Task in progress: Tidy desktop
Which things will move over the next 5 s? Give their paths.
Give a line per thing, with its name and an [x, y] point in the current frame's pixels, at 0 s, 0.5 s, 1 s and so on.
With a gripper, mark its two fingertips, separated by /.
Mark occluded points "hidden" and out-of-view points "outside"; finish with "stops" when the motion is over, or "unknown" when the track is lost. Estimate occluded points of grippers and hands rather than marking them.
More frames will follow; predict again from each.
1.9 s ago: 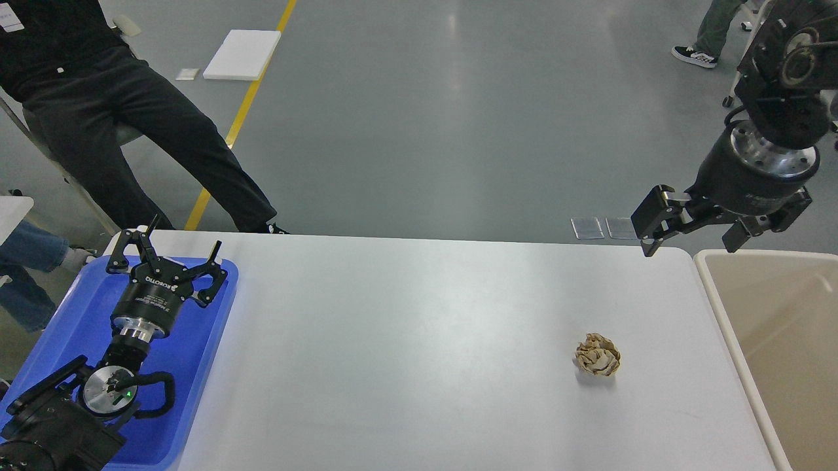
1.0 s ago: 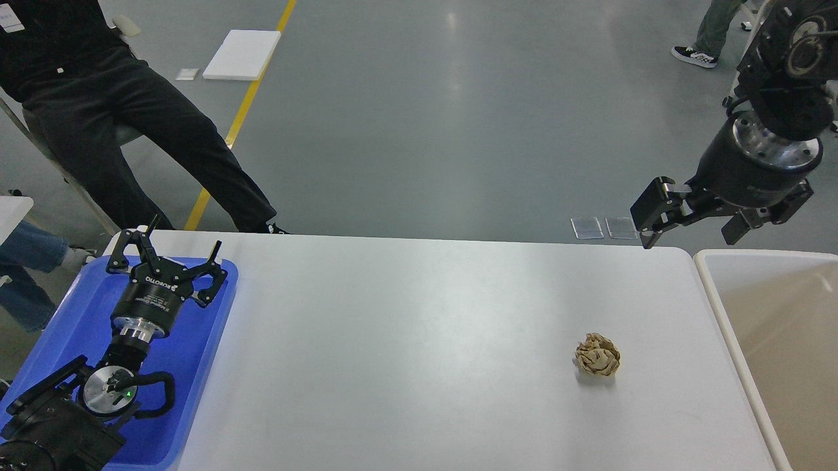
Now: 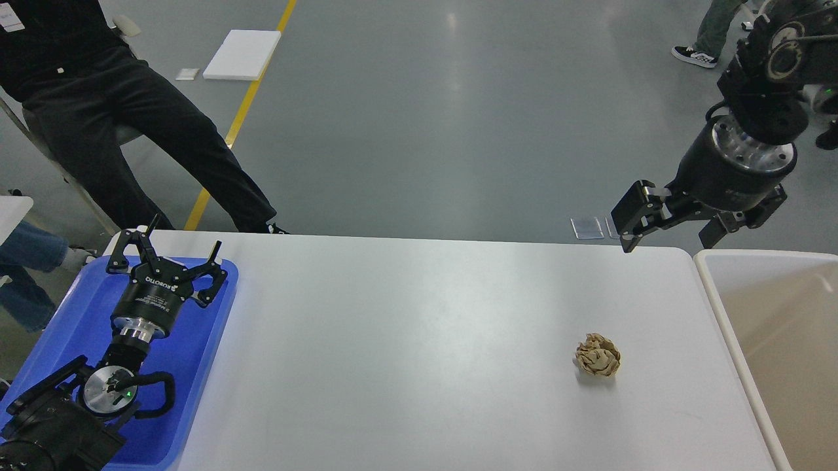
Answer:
crumpled brown paper ball: [597, 356] [597, 356] [597, 356] [597, 356] [597, 356] [597, 356] [597, 356] [596, 358] [607, 360] [612, 369] [621, 343]
robot's right gripper: [612, 240]/[682, 240] [608, 272]/[675, 274] [598, 293]/[664, 297] [573, 284]/[629, 294] [571, 305]/[624, 317] [565, 312]/[614, 328] [576, 321]/[626, 334] [574, 343]/[623, 351] [584, 345]/[615, 351] [596, 361]/[596, 361] [606, 340]/[606, 340]

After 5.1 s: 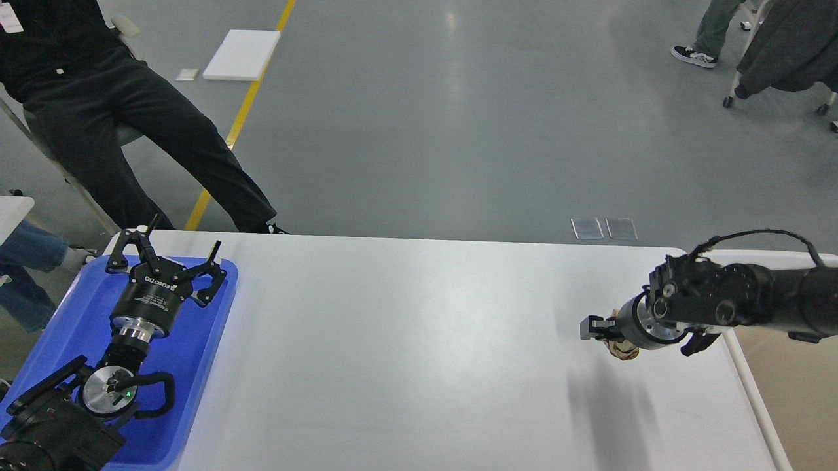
crumpled brown paper ball: [622, 339] [623, 289] [646, 217] [681, 203] [771, 219] hidden hidden hidden [834, 360] [835, 356] hidden
robot's right gripper: [605, 335]/[605, 335] [598, 284]/[598, 284] [606, 220]/[606, 220] [629, 197]/[629, 197] [747, 218]/[747, 218] outside outside outside [824, 349]/[824, 349] [832, 339]/[832, 339] [829, 334]/[836, 338]

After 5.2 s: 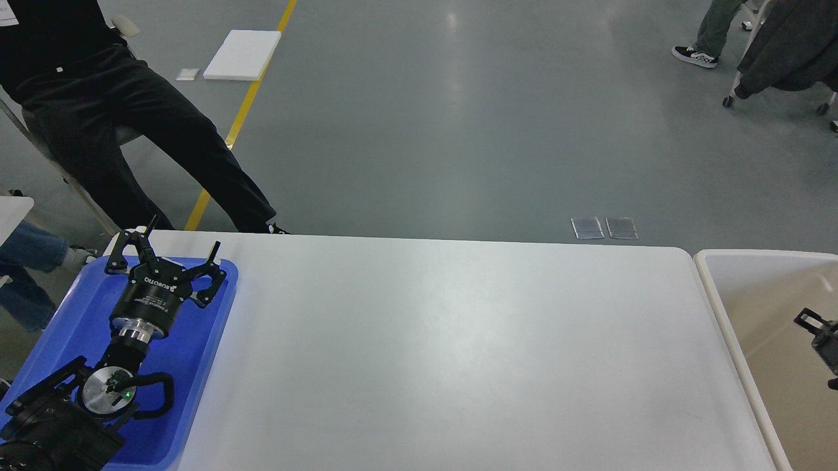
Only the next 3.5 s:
robot's right gripper: [814, 316]/outside [822, 307]/outside [814, 292]/outside [781, 268]/[835, 303] [741, 233]/[781, 273] [665, 203]/[656, 251] [649, 188]/[613, 228] [657, 196]/[613, 227]

